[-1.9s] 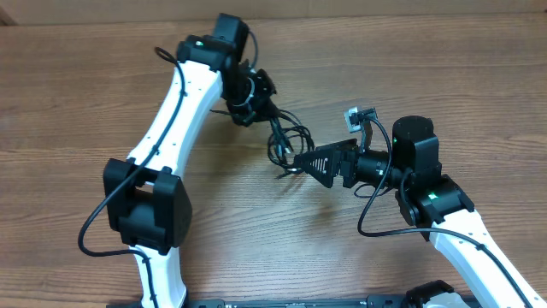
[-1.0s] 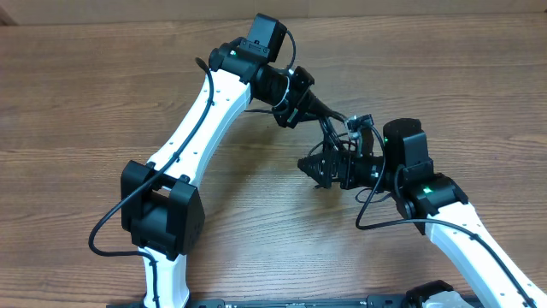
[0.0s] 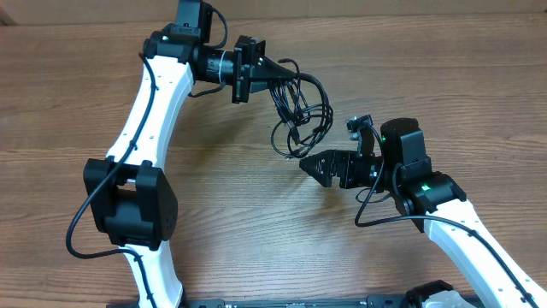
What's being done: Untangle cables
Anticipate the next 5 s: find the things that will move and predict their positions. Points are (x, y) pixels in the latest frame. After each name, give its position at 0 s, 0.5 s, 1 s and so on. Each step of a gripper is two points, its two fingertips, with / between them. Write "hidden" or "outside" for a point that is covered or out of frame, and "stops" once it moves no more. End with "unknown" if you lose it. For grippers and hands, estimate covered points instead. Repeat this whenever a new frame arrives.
black cable bundle: (301, 115) (298, 110) (291, 117) (290, 125) (296, 136) (285, 151) (291, 152) (294, 145) (284, 112) (282, 112) (283, 123)
robot's left gripper: (293, 76)/(293, 76) (291, 79)/(292, 79) (287, 103)/(287, 103) (289, 119)/(289, 119) (297, 132)/(297, 132) (293, 150)/(293, 150) (304, 152)/(304, 152) (299, 122)/(299, 122) (273, 86)/(273, 85) stops
robot's right gripper: (303, 164)/(328, 162) (303, 164)/(328, 161) (303, 157)/(328, 154) (303, 152)/(328, 149) (302, 149)/(327, 145) (306, 144)/(332, 142) (317, 141)/(348, 144) (325, 161)/(357, 167) (324, 165)/(356, 171) (309, 154)/(336, 156) (306, 142)/(332, 141)

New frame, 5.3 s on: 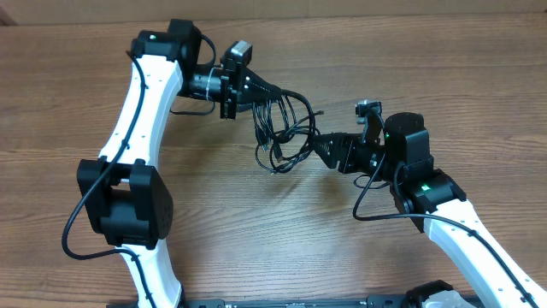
black cable bundle: (285, 132) (288, 136) (283, 137) (279, 147) (287, 167) stops
robot's left gripper: (281, 94)/(281, 94) (287, 103)/(287, 102) (287, 100)/(288, 100) (250, 131)/(280, 107) (202, 134)/(242, 122) (210, 127)/(251, 120) (208, 121)/(249, 115) stops
robot's right gripper: (312, 141)/(327, 140) (328, 142)/(343, 144) (336, 141)/(355, 148) (318, 143)/(337, 149) (317, 144)/(337, 149) (311, 156)/(342, 151) (309, 167)/(337, 159) (299, 172)/(326, 157) (302, 166)/(326, 146) (302, 167)/(325, 148) (309, 167)/(317, 160)

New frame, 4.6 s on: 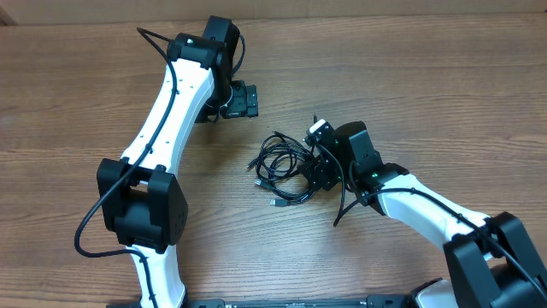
black cable bundle: (286, 167) (286, 167) (296, 159) (316, 171) (327, 183) stops
robot's right gripper: (301, 167)/(324, 147) (310, 165)/(316, 161) (313, 146)/(314, 145) (331, 125)/(332, 124) (334, 145)/(343, 140) (319, 172)/(334, 167) (314, 180)/(332, 177) (313, 171)/(330, 171) (317, 180)/(330, 180) (317, 196)/(331, 194) (321, 213)/(336, 212)

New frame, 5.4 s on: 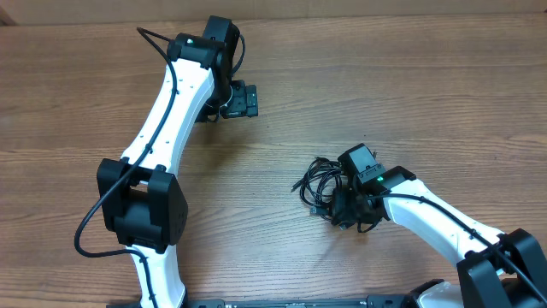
robot's right gripper: (334, 211)/(350, 212) (312, 187)/(327, 187) (314, 177)/(329, 174) (311, 183)/(324, 173) (316, 175)/(331, 159) (348, 160)/(367, 146) (348, 167)/(362, 154) (335, 171)/(350, 156) (334, 173)/(348, 157) (331, 182)/(345, 163) (339, 181)/(353, 165)

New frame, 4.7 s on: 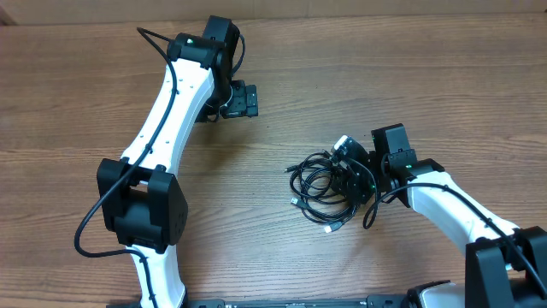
black cable bundle: (322, 188) (322, 188) (322, 188) (321, 187) (320, 187) (321, 188) (324, 186) (336, 159) (325, 176) (320, 186) (320, 186)
robot's right gripper: (334, 186)/(347, 169) (342, 181)/(355, 167) (348, 174)/(348, 174) (341, 181)/(348, 172) (341, 181)/(348, 172) (342, 181)/(347, 176) (345, 180)/(345, 179) (346, 155)/(347, 154) (340, 138)/(341, 137) (338, 143)/(342, 139) (300, 165)/(331, 156)

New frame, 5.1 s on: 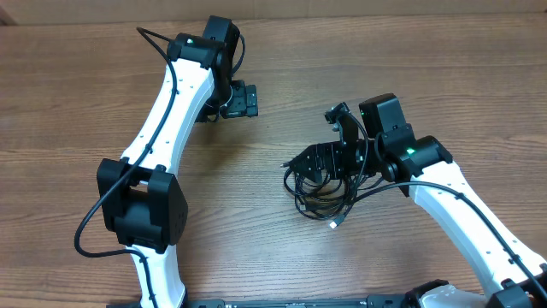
black cable bundle: (320, 186) (320, 186) (320, 186) (320, 186) (323, 186) (330, 187) (320, 171) (292, 129) (304, 139) stops
robot's left gripper: (208, 120)/(249, 115) (208, 120)/(249, 115) (208, 120)/(249, 115) (208, 120)/(249, 115) (208, 120)/(249, 115) (208, 120)/(249, 115) (208, 120)/(249, 115) (208, 120)/(249, 115) (208, 120)/(249, 115) (213, 112)/(254, 106) (264, 107)/(291, 103)
robot's right gripper: (293, 166)/(321, 159) (304, 156)/(331, 178) (316, 156)/(330, 178) (322, 160)/(332, 176) (327, 165)/(330, 171) (329, 166)/(329, 166) (319, 158)/(319, 158) (305, 112)/(305, 112) (305, 111)/(305, 111) (306, 117)/(306, 117) (307, 117)/(307, 117)

